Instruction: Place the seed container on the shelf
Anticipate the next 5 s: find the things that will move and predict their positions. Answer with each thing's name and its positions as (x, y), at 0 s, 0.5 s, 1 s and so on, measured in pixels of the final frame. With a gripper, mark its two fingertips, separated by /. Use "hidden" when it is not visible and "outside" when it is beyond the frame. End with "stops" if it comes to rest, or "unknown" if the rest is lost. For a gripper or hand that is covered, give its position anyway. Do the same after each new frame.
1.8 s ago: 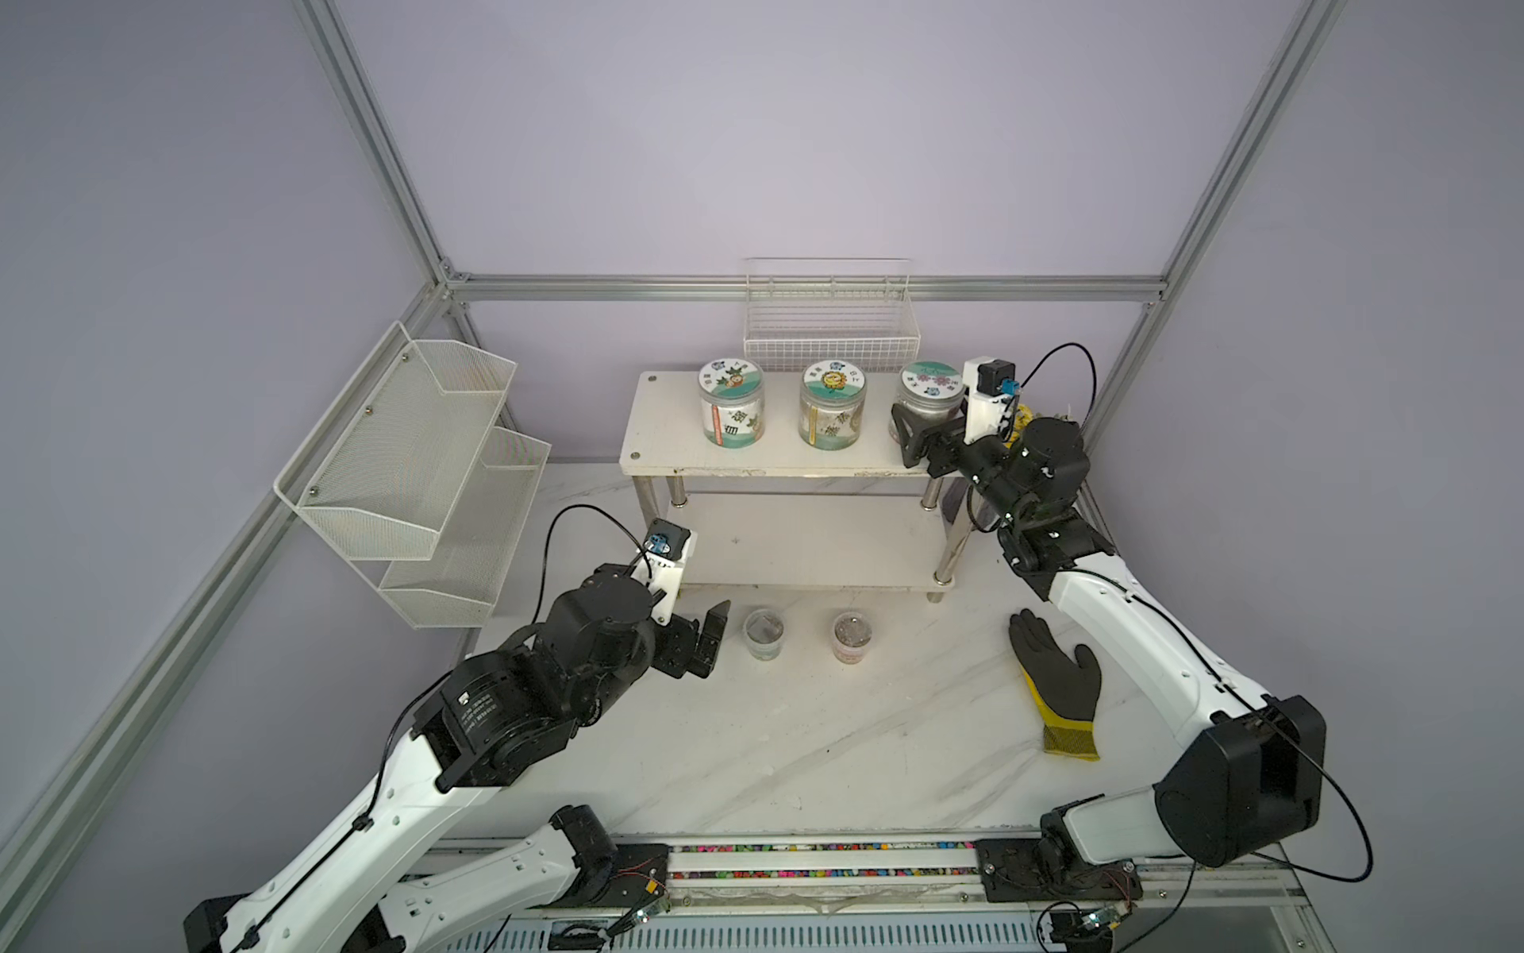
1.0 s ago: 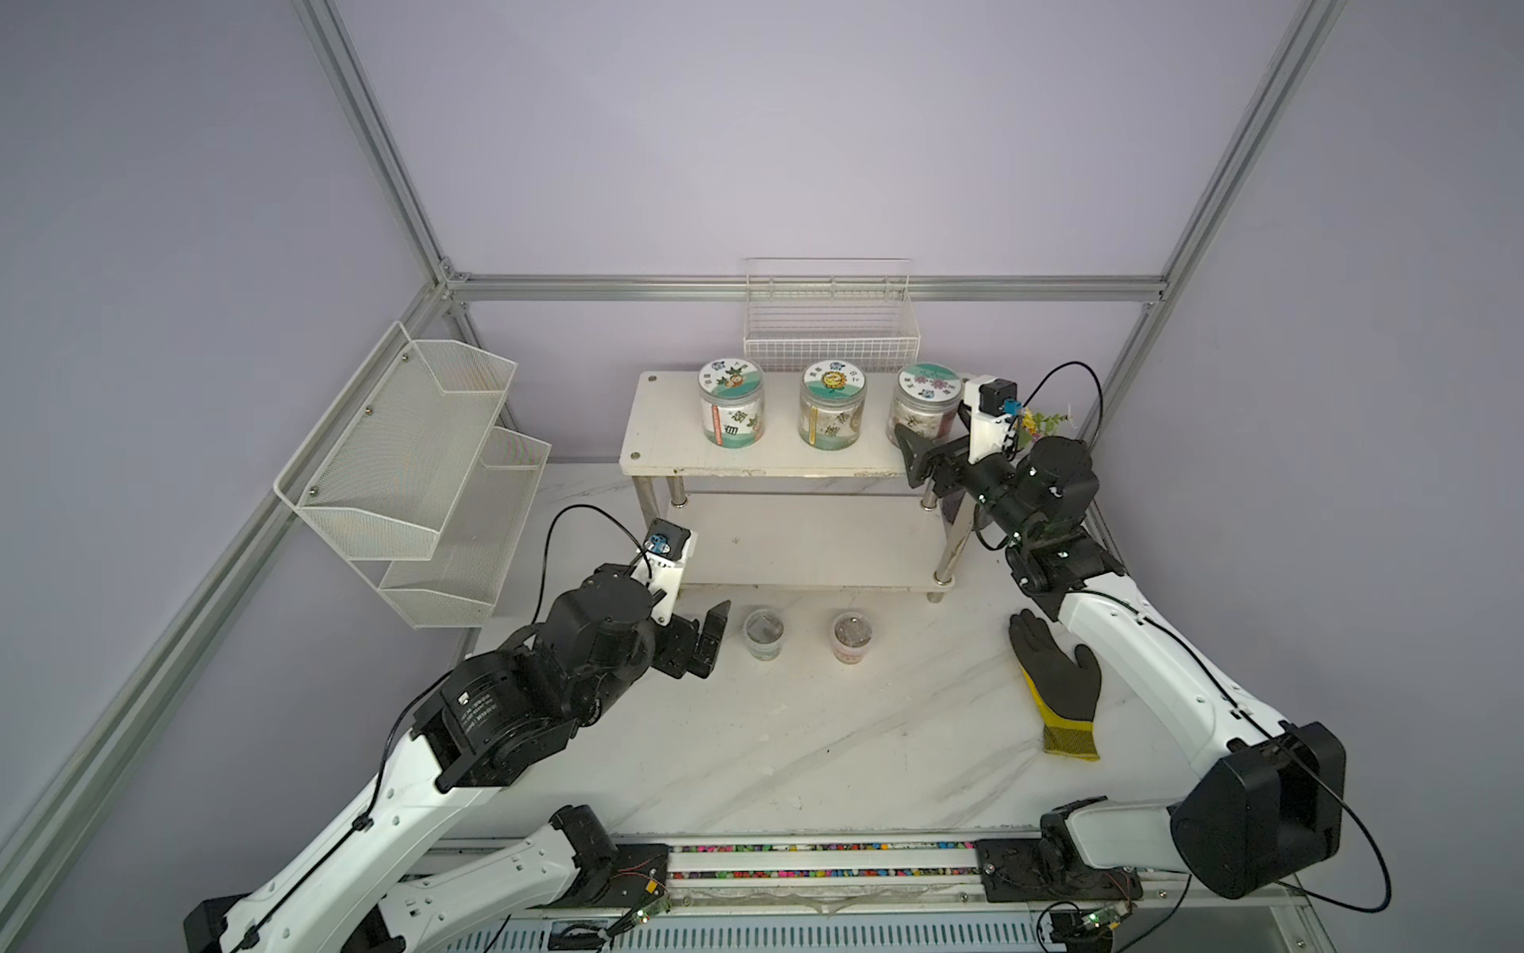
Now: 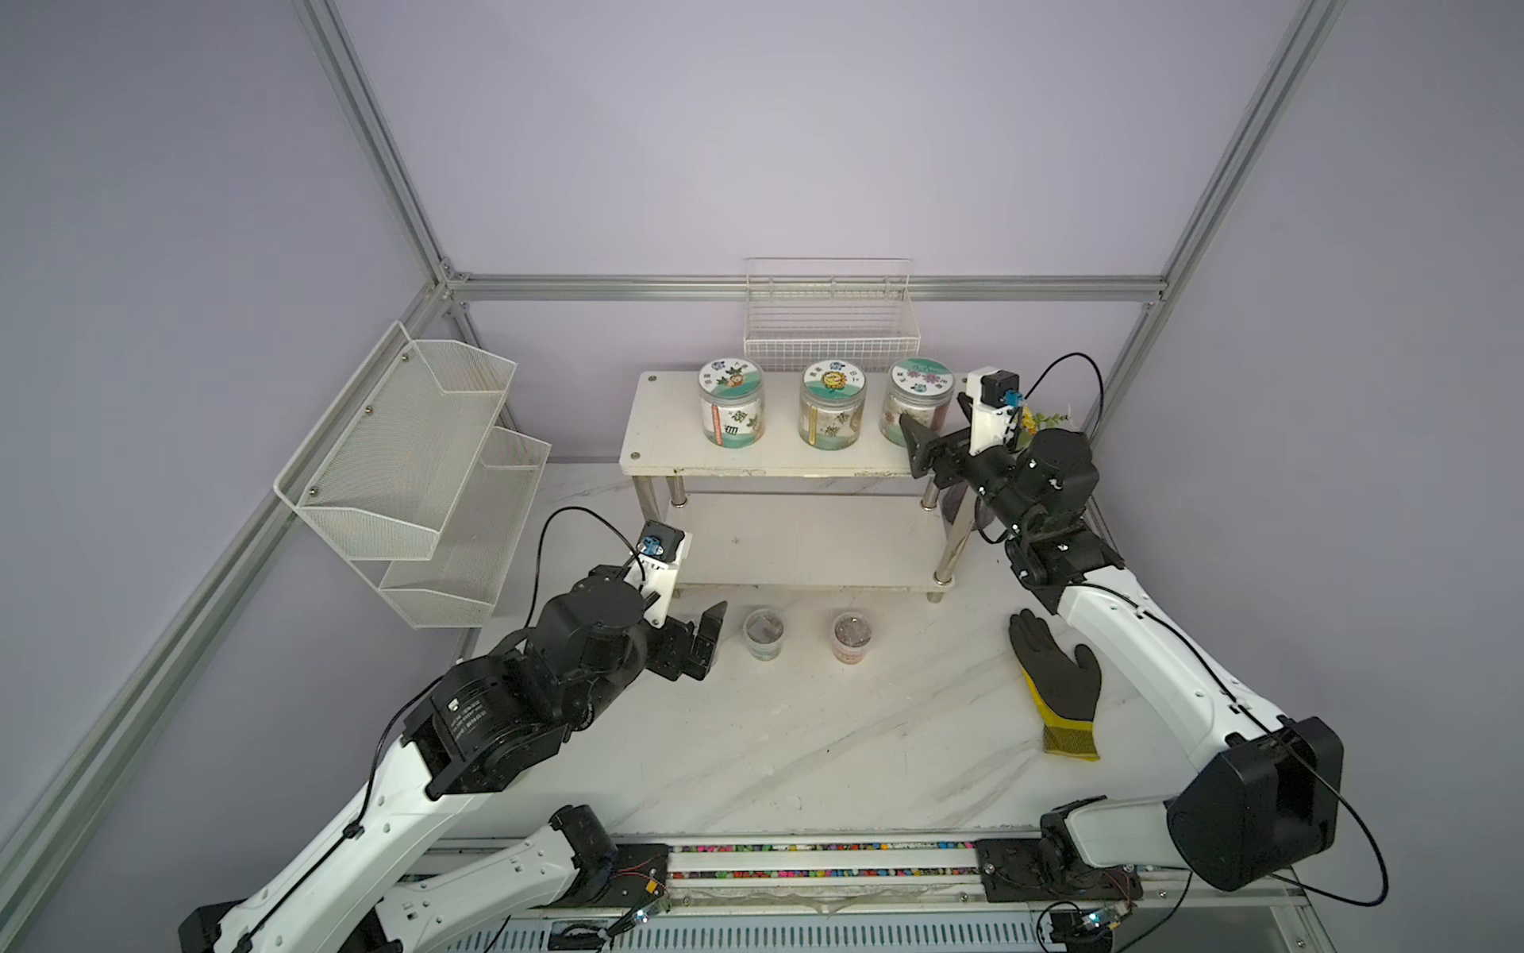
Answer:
robot's left gripper: (651, 573)/(724, 606) (647, 573)/(721, 607) (638, 576)/(713, 607) (631, 592)/(706, 617) (616, 628)/(691, 643) (647, 686)/(714, 689) (659, 705)/(721, 709) (665, 696)/(725, 697) (666, 677)/(724, 674) (673, 662)/(730, 657) (675, 658)/(727, 651)
robot's right gripper: (903, 417)/(960, 397) (928, 439)/(992, 416) (942, 511)/(1004, 482) (905, 607)/(952, 573) (881, 641)/(925, 610) stops

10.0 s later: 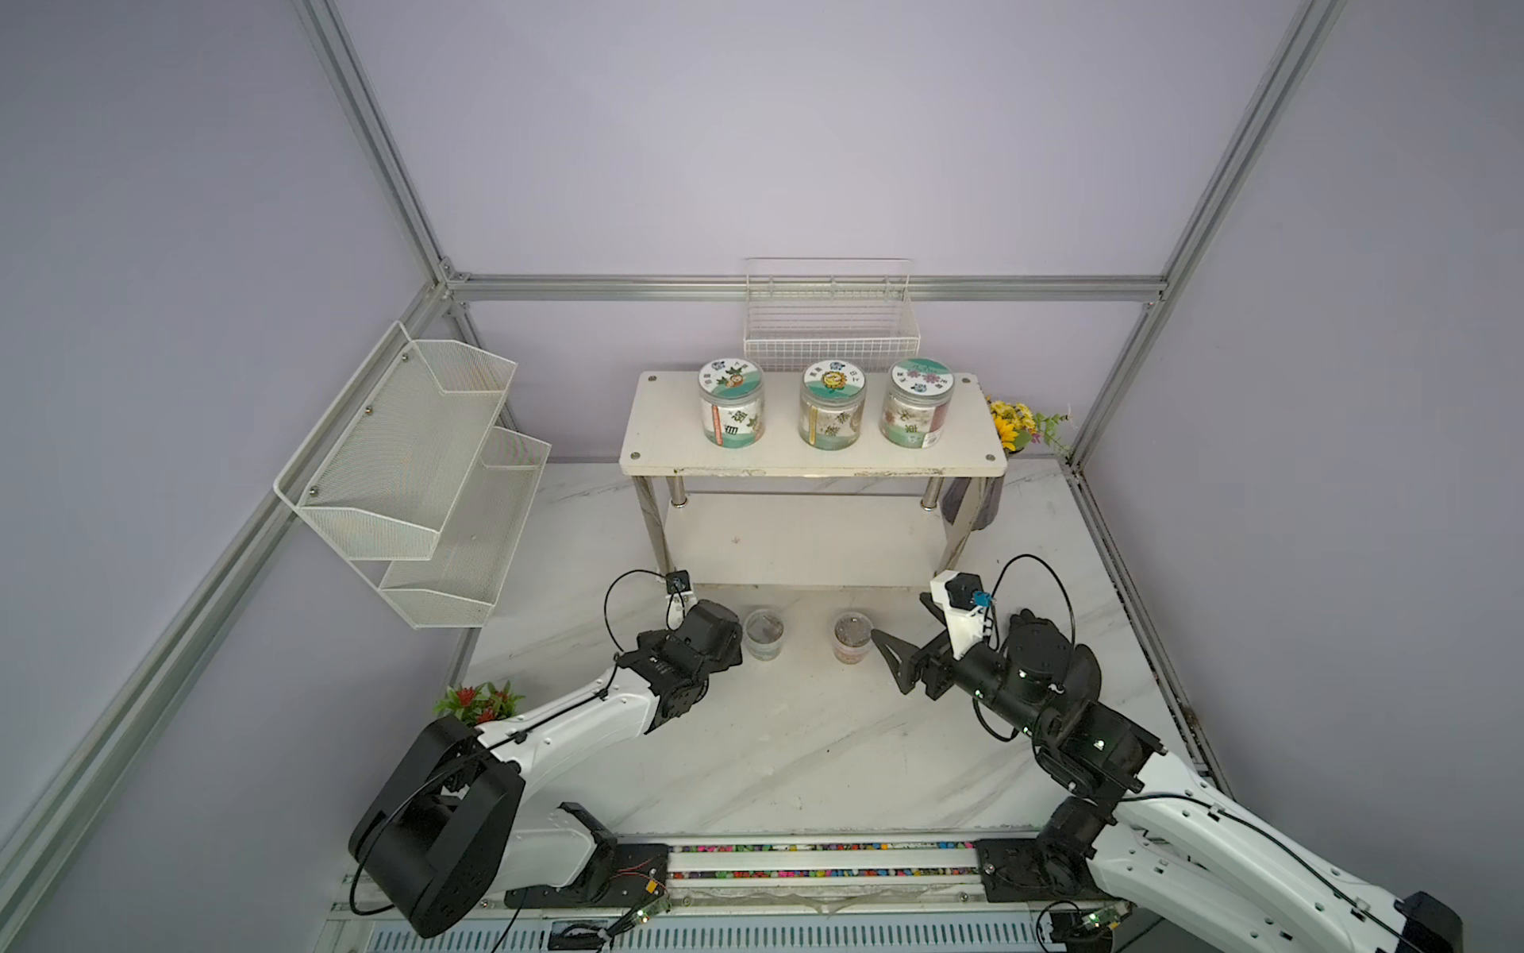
robot's left gripper: (662, 638)/(722, 628) (661, 642)/(719, 633) (668, 650)/(716, 645) (673, 643)/(715, 641) (671, 628)/(714, 626) (681, 618)/(724, 619) (696, 599)/(738, 600) (697, 574)/(739, 576) (700, 572)/(741, 575) (708, 561)/(748, 564) (712, 556)/(752, 559)

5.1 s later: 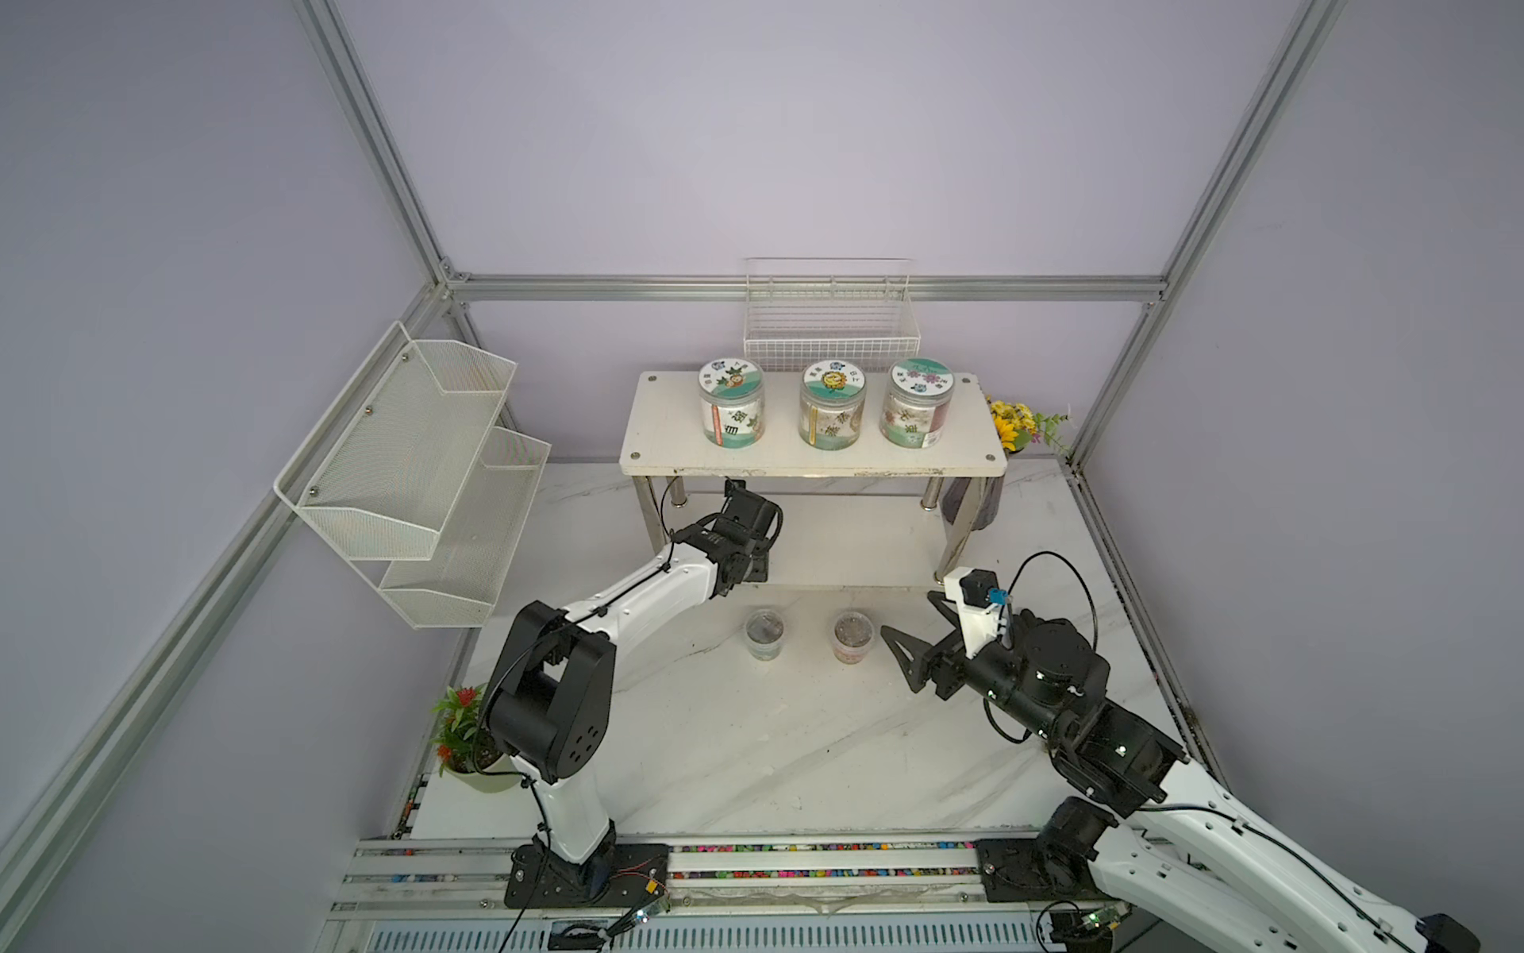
robot's left gripper: (713, 554)/(752, 556) (714, 550)/(755, 553) (709, 548)/(761, 552) (700, 566)/(754, 570) (712, 560)/(753, 564) (716, 558)/(749, 560) (724, 543)/(754, 545) (721, 544)/(759, 546) (708, 544)/(762, 549) (698, 582)/(755, 588) (695, 620)/(753, 628)

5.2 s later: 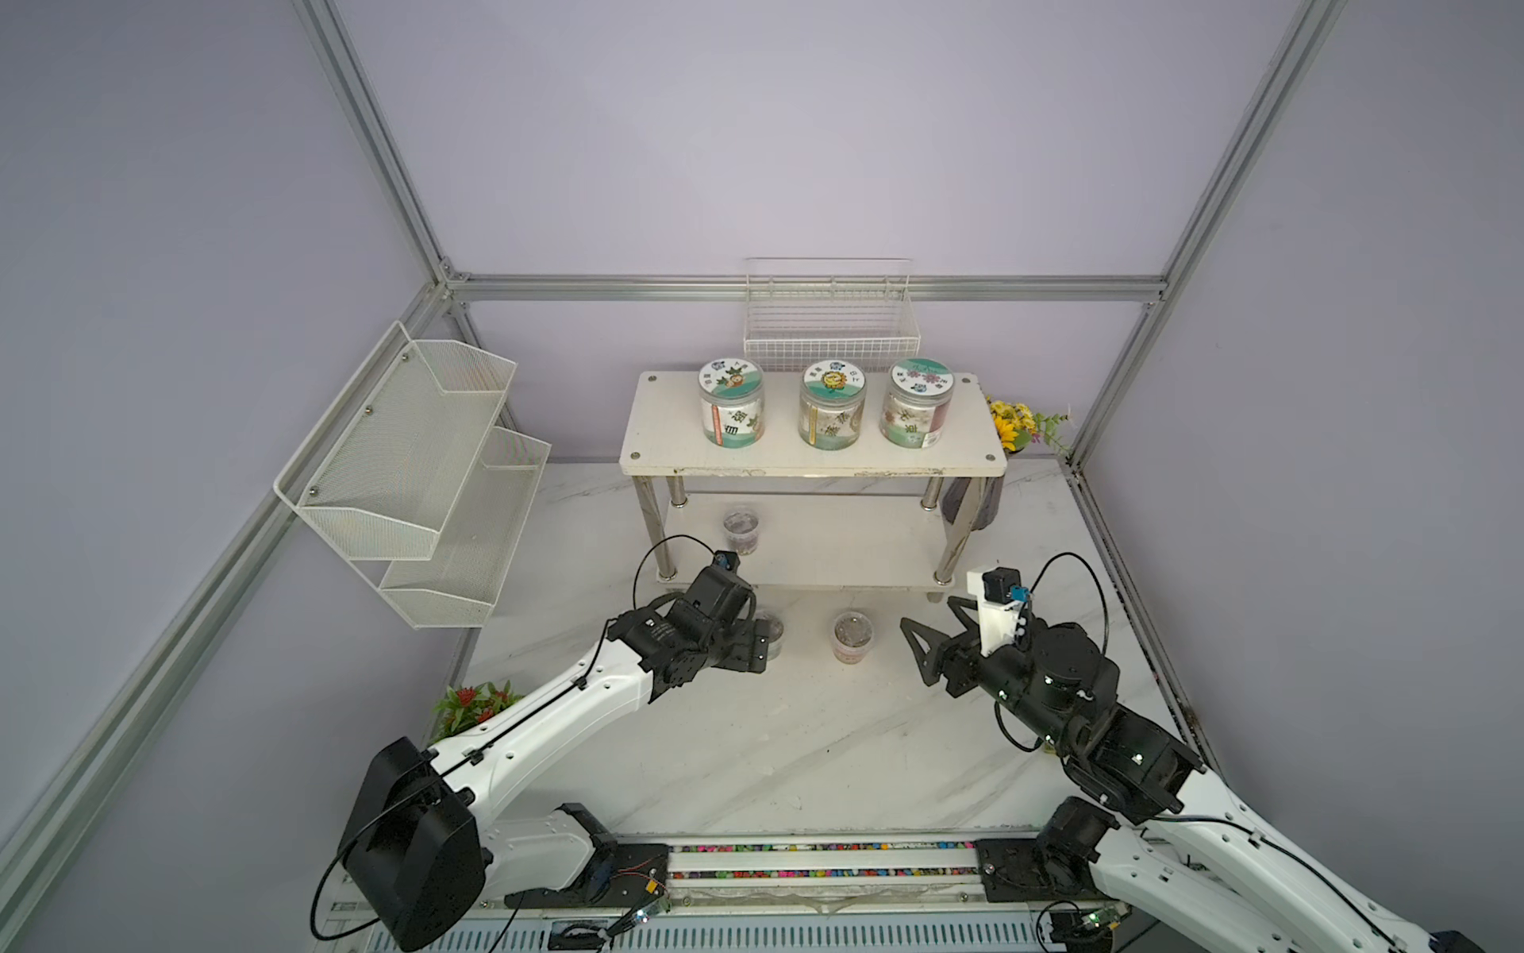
robot's left gripper: (706, 631)/(763, 640) (722, 650)/(781, 658) (735, 634)/(794, 642) (736, 635)/(792, 643) (740, 634)/(788, 641) (745, 635)/(784, 641) (743, 635)/(783, 641) (746, 639)/(787, 649) (759, 610)/(801, 621) (772, 586)/(812, 598) (767, 569)/(806, 580)

